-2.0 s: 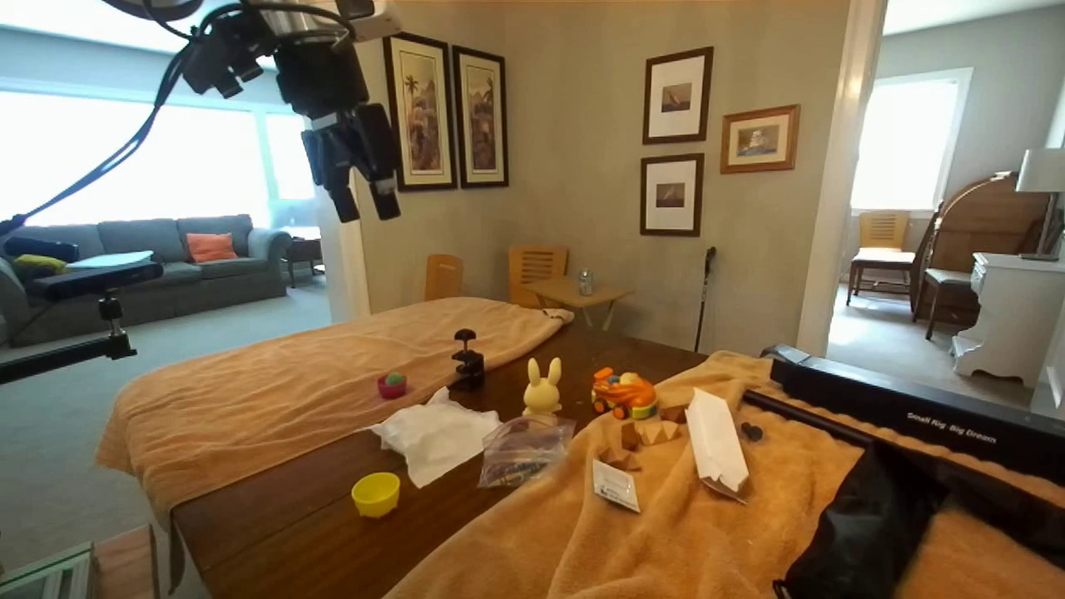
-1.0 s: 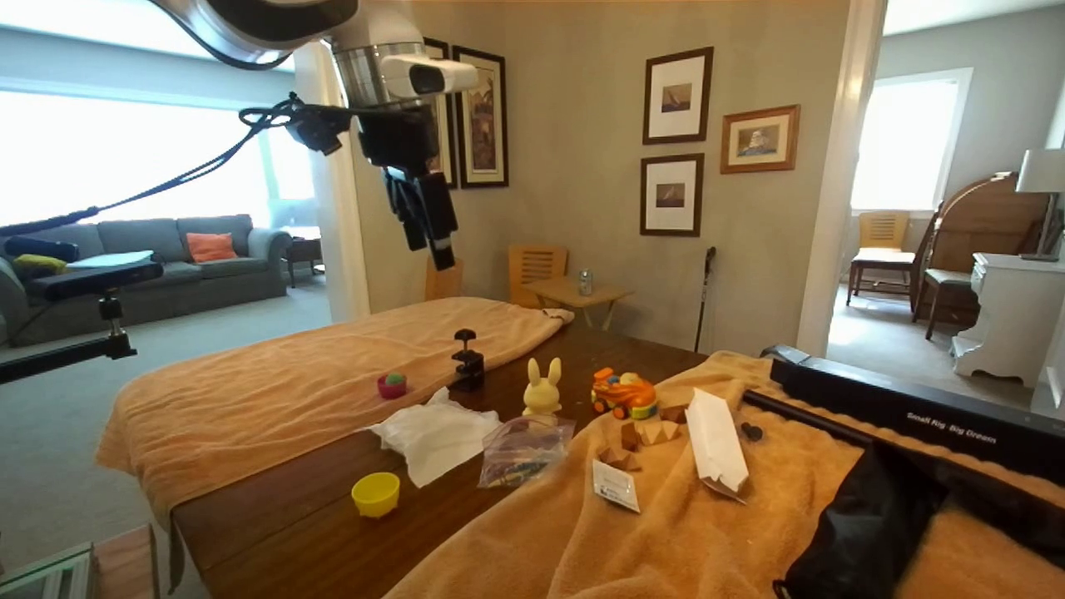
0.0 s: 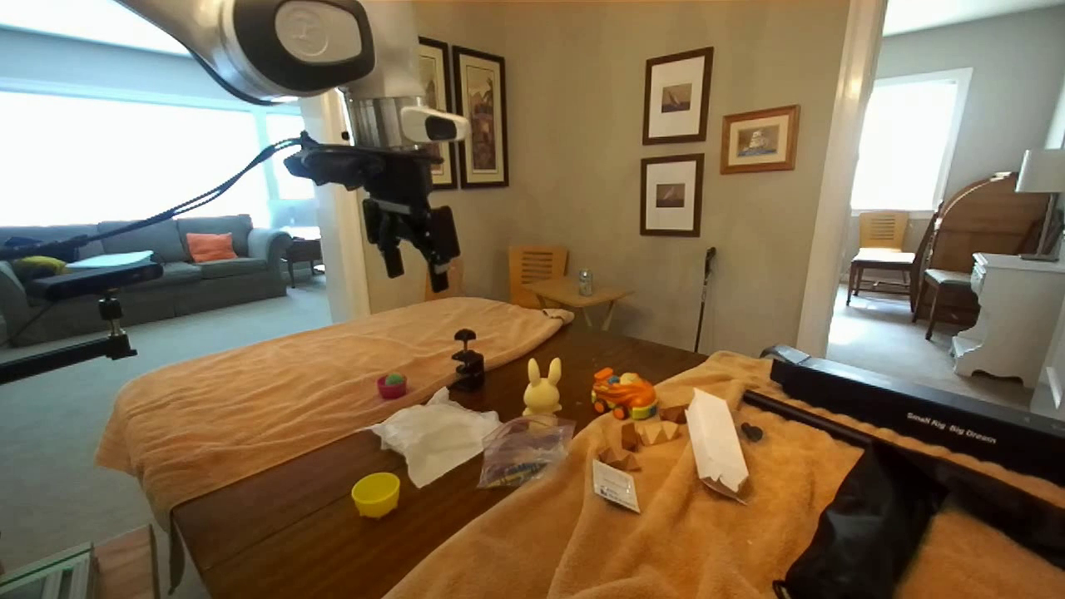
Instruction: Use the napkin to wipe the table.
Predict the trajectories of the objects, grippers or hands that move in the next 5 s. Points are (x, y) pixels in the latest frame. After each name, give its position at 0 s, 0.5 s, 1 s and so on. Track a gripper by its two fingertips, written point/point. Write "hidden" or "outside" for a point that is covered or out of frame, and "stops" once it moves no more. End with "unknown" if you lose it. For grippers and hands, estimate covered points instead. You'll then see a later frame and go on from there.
gripper: (441, 289)/(400, 277) (415, 298)/(362, 288) (417, 340)/(358, 329) (431, 351)/(370, 342) (457, 372)/(398, 367) (452, 382)/(405, 375) (443, 404)/(404, 391) (440, 425)/(402, 411) (434, 441)/(397, 425) (428, 449)/(394, 435) (420, 449)/(405, 443)

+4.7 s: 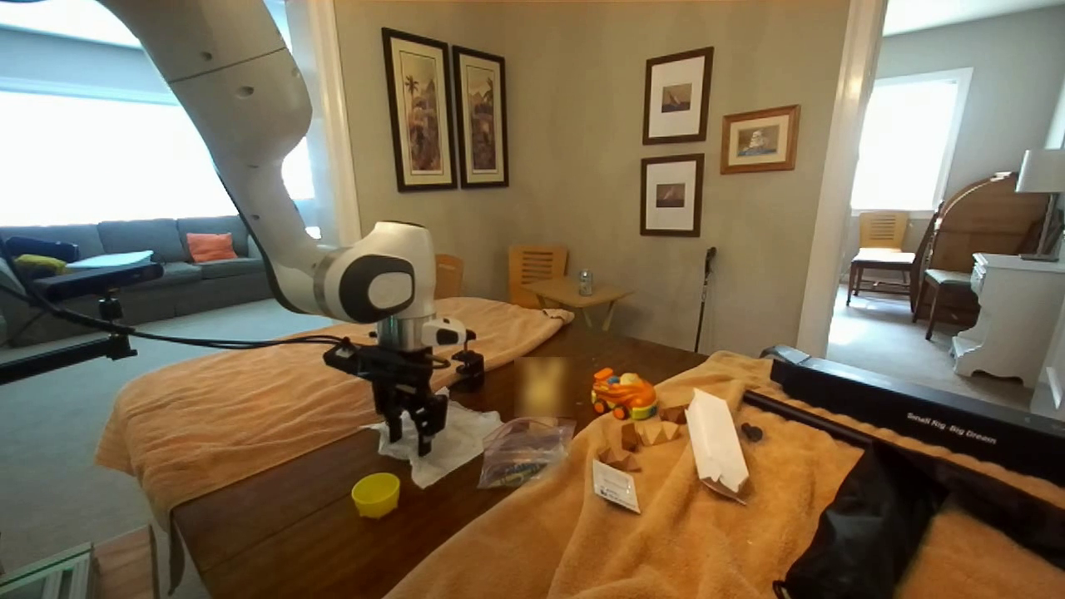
white paper napkin: (436, 438) (439, 436) (454, 438) (467, 410) (451, 388) (437, 389) (437, 416) (444, 425) (453, 411) (463, 397) (461, 401)
gripper: (424, 451)/(397, 439) (417, 448)/(410, 444) (432, 444)/(432, 443) (444, 413)/(444, 413) (423, 374)/(423, 374) (407, 378)/(407, 378) (415, 415)/(414, 415) (430, 440)/(430, 439) (445, 443)/(444, 443) (451, 396)/(451, 396) (424, 358)/(424, 358)

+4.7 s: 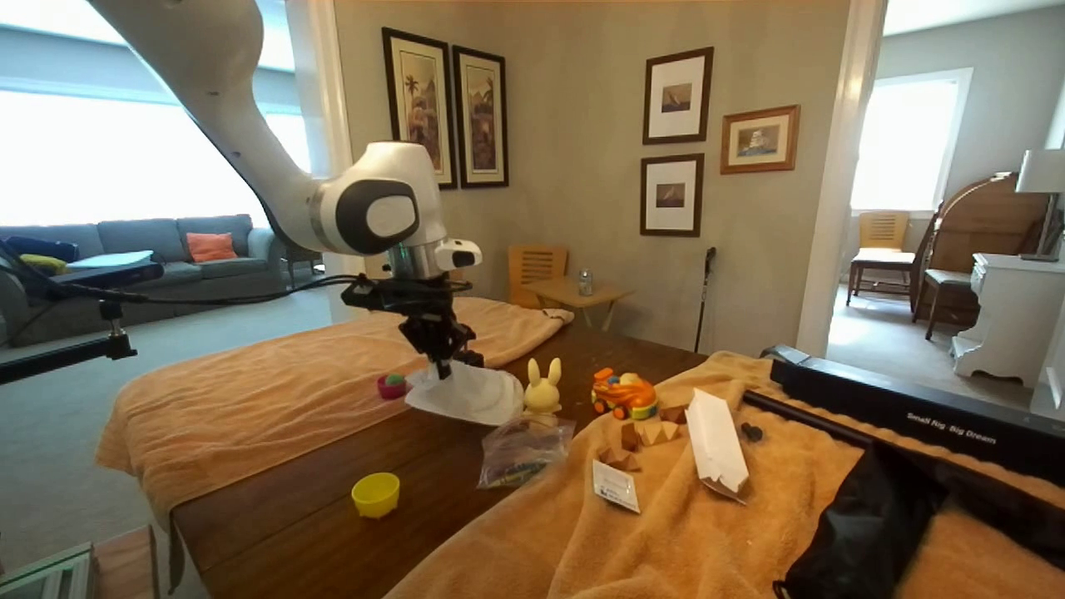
white paper napkin: (466, 393) (458, 406) (450, 419) (443, 430) (451, 413) (460, 397) (456, 377) (424, 377) (426, 411) (446, 426) (465, 441)
gripper: (444, 376)/(444, 376) (417, 359)/(417, 359) (415, 398)/(415, 398) (421, 428)/(421, 428) (446, 437)/(446, 437) (458, 411)/(457, 411) (437, 361)/(437, 361) (405, 362)/(405, 362) (404, 403)/(403, 403) (420, 434)/(420, 434) (448, 441)/(448, 441)

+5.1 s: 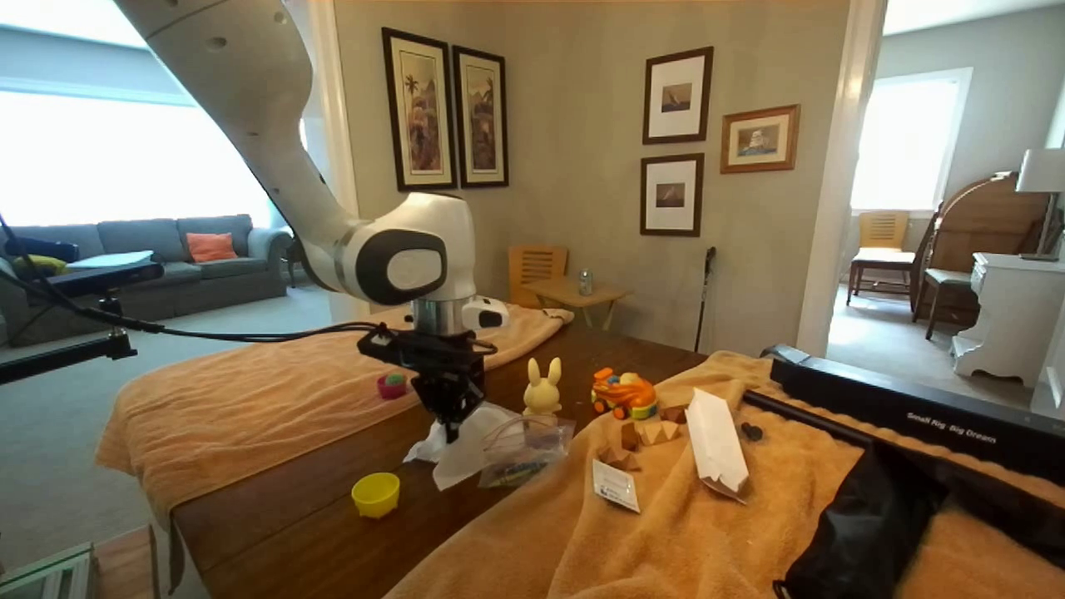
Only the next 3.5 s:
white paper napkin: (468, 443) (466, 408) (441, 361) (432, 395) (430, 424) (442, 440) (448, 446) (449, 451)
gripper: (450, 439)/(450, 439) (448, 396)/(448, 396) (418, 347)/(417, 347) (403, 365)/(403, 365) (408, 415)/(407, 415) (429, 437)/(429, 437) (436, 440)/(433, 440) (436, 392)/(412, 383)

